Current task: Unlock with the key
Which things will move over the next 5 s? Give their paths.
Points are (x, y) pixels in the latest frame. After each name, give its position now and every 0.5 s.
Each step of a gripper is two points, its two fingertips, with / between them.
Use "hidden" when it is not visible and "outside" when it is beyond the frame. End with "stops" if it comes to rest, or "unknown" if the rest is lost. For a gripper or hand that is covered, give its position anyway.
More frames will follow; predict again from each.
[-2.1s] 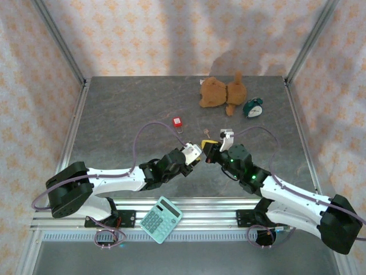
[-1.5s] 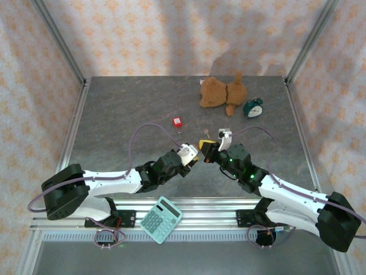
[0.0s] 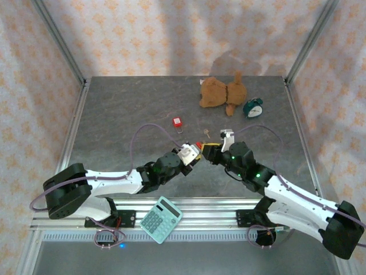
small metal key: (203, 143) (203, 144) (202, 144) (198, 141) (200, 144) (203, 148) (204, 150) (204, 150) hidden hidden hidden
robot's left gripper: (194, 148)/(198, 153) (192, 149)/(197, 154) (191, 150)/(196, 155) (187, 143)/(191, 148) (192, 148)/(194, 153) stops
robot's right gripper: (203, 145)/(207, 145) (210, 133)/(218, 134) (203, 139)/(210, 140) (211, 133)/(219, 134) (209, 135)/(217, 135) (208, 145)/(216, 145) (206, 148)/(214, 148) (205, 151)/(213, 151) (204, 150)/(211, 149) (203, 147)/(212, 148) (205, 148)/(214, 149)

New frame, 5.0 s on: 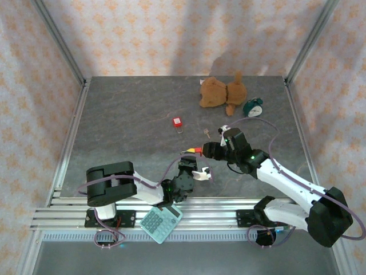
red padlock with long shackle: (195, 151) (195, 151) (196, 151) (196, 150) (197, 142) (199, 139) (200, 138) (201, 142) (201, 145) stops
robot's left gripper: (193, 150)/(194, 154) (194, 150)/(194, 154) (196, 150)/(197, 153) (196, 149)/(197, 153) (191, 145)/(195, 155) (182, 143)/(190, 154) (170, 135)/(180, 148) (186, 141)/(191, 151) (192, 147)/(192, 147) (190, 147)/(190, 147) (179, 140)/(185, 151)
robot's right gripper: (205, 148)/(214, 149) (204, 143)/(215, 145) (198, 147)/(205, 153) (200, 148)/(202, 151) (203, 139)/(205, 142) (204, 134)/(207, 137) (205, 135)/(208, 137) (207, 139)/(209, 142) (206, 143)/(209, 145) stops

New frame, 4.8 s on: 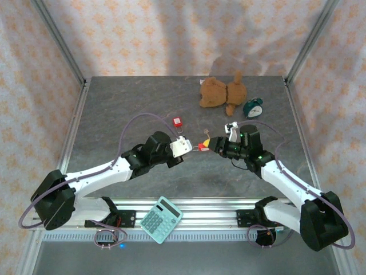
red padlock with long shackle: (201, 147) (201, 147) hidden hidden (208, 144) (209, 144) (210, 143) (207, 140) (205, 139) (198, 150) (191, 160)
robot's left gripper: (186, 148)/(186, 148) (190, 138)/(196, 153) (199, 145)/(202, 152) (198, 146)/(199, 149) (201, 142)/(202, 145) (206, 140)/(206, 142) (206, 140)/(206, 142) (204, 141)/(206, 146) (192, 148)/(200, 159) (170, 139)/(183, 151) (166, 143)/(180, 154)
robot's right gripper: (207, 143)/(210, 145) (205, 143)/(209, 145) (204, 144)/(207, 146) (206, 141)/(213, 146) (212, 140)/(218, 149) (212, 139)/(215, 146) (211, 138)/(213, 143) (210, 138)/(211, 140) (213, 129)/(214, 130) (202, 150)/(203, 151) (197, 154)/(198, 155)

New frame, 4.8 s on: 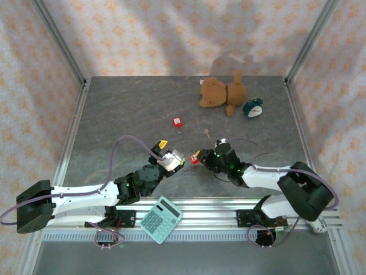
robot's left gripper: (167, 142)/(181, 154) (164, 143)/(178, 154) (163, 144)/(177, 155) (165, 144)/(179, 156) (155, 136)/(174, 145) (134, 117)/(157, 120) (156, 111)/(176, 113) (162, 113)/(178, 113) (168, 120)/(179, 120) (168, 132)/(175, 132) (159, 138)/(174, 139)
robot's right gripper: (198, 155)/(200, 156) (194, 152)/(196, 153) (192, 150)/(193, 151) (190, 148)/(195, 153) (210, 146)/(219, 153) (219, 143)/(230, 148) (216, 141)/(228, 144) (208, 132)/(218, 133) (206, 133)/(215, 134) (205, 131)/(214, 133) (204, 131)/(211, 131)

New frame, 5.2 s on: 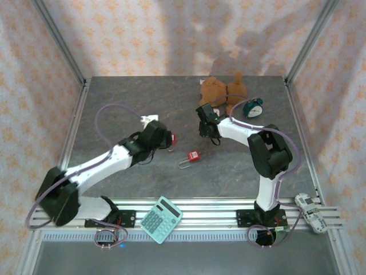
robot's left gripper: (150, 136)/(167, 135) (135, 159)/(150, 156) (136, 159)/(152, 156) (144, 153)/(159, 151) (146, 152)/(161, 150) (146, 153)/(161, 151) (147, 154)/(162, 153) stops
robot's right gripper: (205, 131)/(211, 132) (207, 130)/(210, 131) (208, 132)/(208, 132) (208, 128)/(211, 128) (206, 131)/(211, 133) (209, 131)/(209, 131) (213, 133)/(214, 133) (206, 127)/(211, 129) (206, 126)/(208, 128) (204, 126)/(207, 127) (201, 124)/(205, 126)

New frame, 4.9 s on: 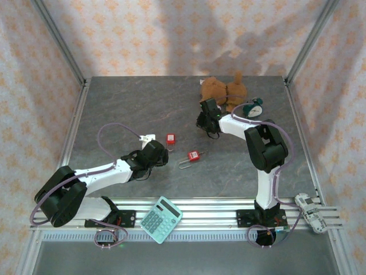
robot's left gripper: (148, 154)/(164, 153) (149, 154)/(164, 153) (149, 154)/(164, 153) (151, 154)/(166, 153) (151, 154)/(166, 153) (153, 151)/(168, 151) (153, 151)/(168, 151) (160, 149)/(175, 151) (172, 150)/(185, 159) (186, 139)/(195, 146) (190, 136)/(197, 142)
robot's right gripper: (200, 123)/(204, 125) (203, 125)/(208, 127) (211, 139)/(217, 141) (219, 141)/(222, 142) (218, 144)/(221, 144) (218, 143)/(219, 143) (216, 141)/(216, 141) (212, 136)/(212, 136) (198, 128)/(198, 128) (196, 129)/(196, 129) (199, 134)/(199, 134)

